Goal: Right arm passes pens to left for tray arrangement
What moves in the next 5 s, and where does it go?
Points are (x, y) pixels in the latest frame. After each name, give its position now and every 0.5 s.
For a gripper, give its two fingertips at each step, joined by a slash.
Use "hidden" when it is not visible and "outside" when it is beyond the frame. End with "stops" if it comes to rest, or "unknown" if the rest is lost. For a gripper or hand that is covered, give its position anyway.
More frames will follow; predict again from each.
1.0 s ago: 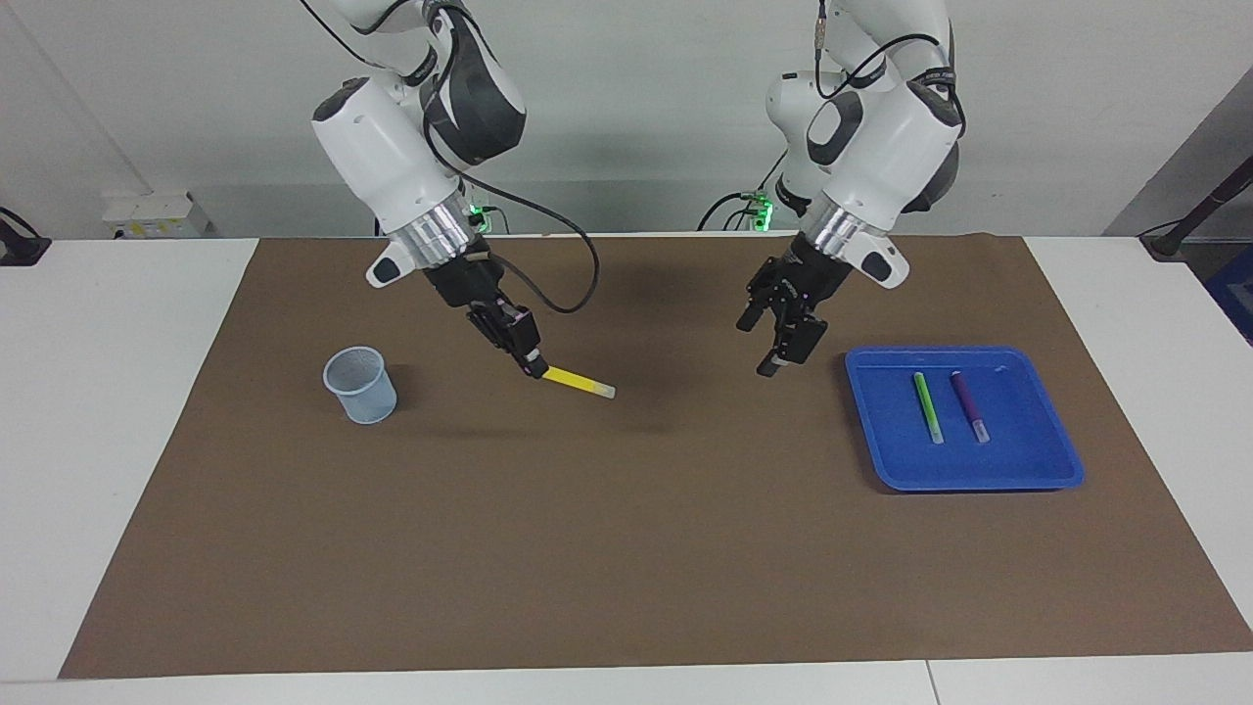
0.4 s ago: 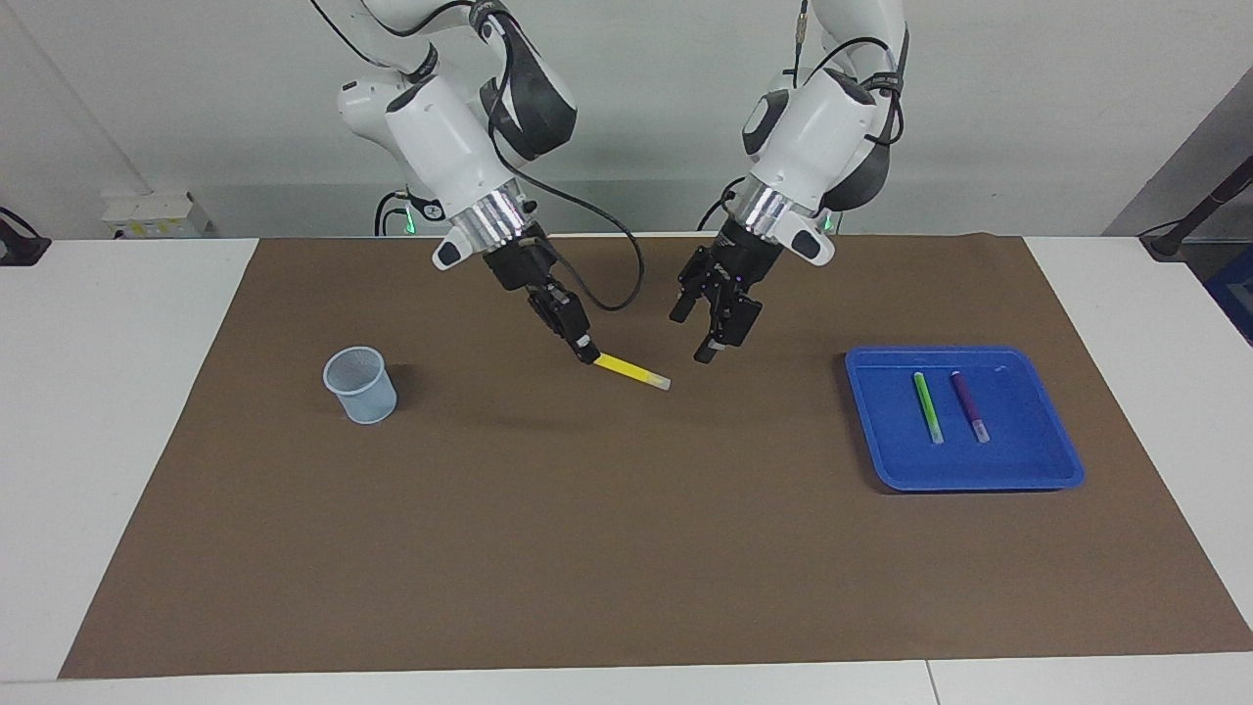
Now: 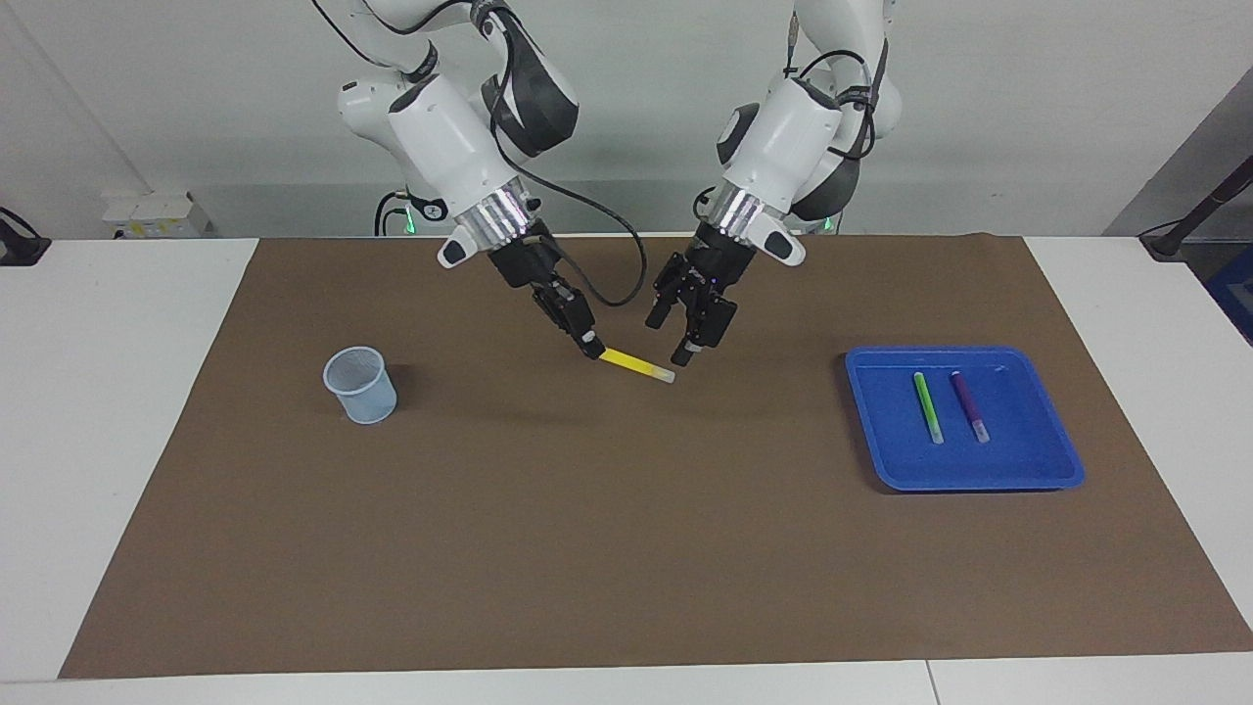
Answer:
yellow pen: (634, 364) (634, 364) (634, 364) (634, 364) (632, 362) (632, 362) (654, 372) (719, 376) (839, 355) (943, 336) (986, 347)
robot's left gripper: (678, 363)/(652, 329) (661, 380)/(635, 347) (658, 387)/(632, 357) (647, 385)/(629, 365) (639, 381)/(633, 374) (639, 381)/(633, 375) (656, 391)/(652, 385) (725, 399)/(726, 391) (833, 379)/(838, 374) (943, 354)/(953, 353) (986, 358)/(996, 358)
robot's right gripper: (594, 352)/(599, 354) (595, 351)/(600, 353) (595, 351)/(600, 353) (595, 350)/(600, 352) (594, 351)/(598, 353) (588, 344)/(602, 351) (513, 345)/(556, 346) (424, 323)/(483, 321) (359, 266)/(427, 258) (354, 303)/(423, 292) (350, 304)/(418, 294)

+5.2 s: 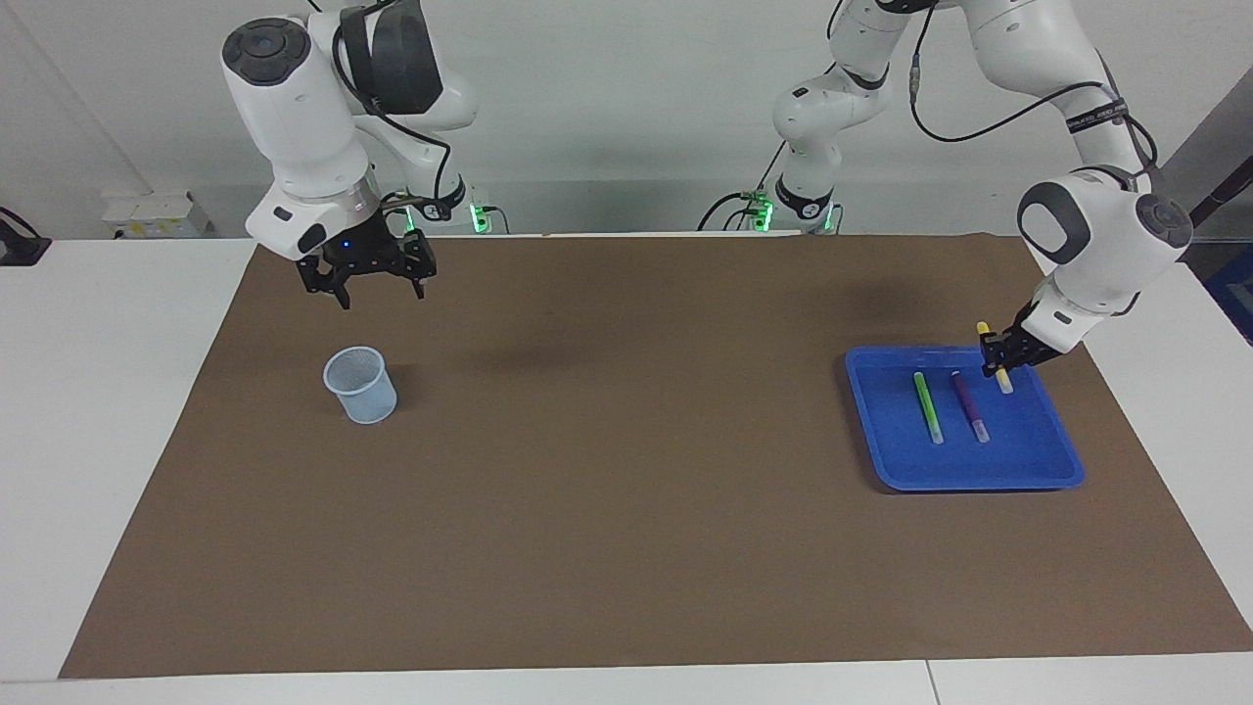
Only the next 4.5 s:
yellow pen: (995, 358) (999, 388) (999, 401) stops
robot's left gripper: (990, 374)/(1000, 374) (993, 404)/(1003, 404) (994, 413)/(1012, 413) (983, 411)/(1033, 411) (996, 398)/(1049, 400) (988, 380)/(1045, 379) (940, 359)/(999, 354) (937, 327)/(999, 322) (919, 302)/(982, 294) (932, 265)/(995, 256)
robot's right gripper: (349, 304)/(418, 294) (343, 303)/(412, 294) (339, 282)/(410, 272) (313, 271)/(384, 263) stops

